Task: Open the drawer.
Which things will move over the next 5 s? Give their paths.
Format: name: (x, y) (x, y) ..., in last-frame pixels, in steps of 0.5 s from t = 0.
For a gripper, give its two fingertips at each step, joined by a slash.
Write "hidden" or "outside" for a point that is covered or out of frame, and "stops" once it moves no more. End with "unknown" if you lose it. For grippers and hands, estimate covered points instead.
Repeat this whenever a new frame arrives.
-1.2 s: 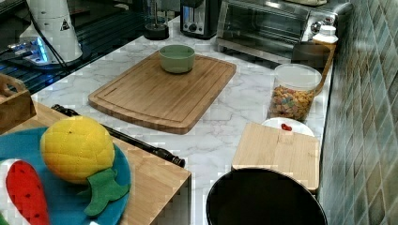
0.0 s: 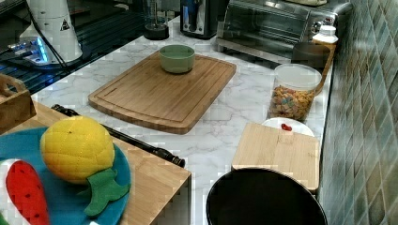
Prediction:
black robot gripper: outside outside (143, 77)/(177, 69) (124, 99)/(158, 89) (106, 121)/(139, 110) (100, 127)/(136, 117) (99, 134)/(136, 125) (105, 142)/(141, 135) (110, 149)/(146, 144) (110, 147)/(149, 142) (111, 144)/(153, 140)

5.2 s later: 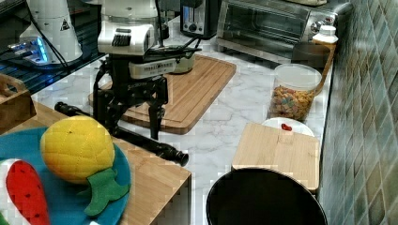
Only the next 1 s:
wooden drawer with black handle: (82, 173) (119, 142) (138, 127)
black robot gripper: (111, 143)/(154, 139) (147, 114)/(182, 113) (168, 98)/(194, 97)

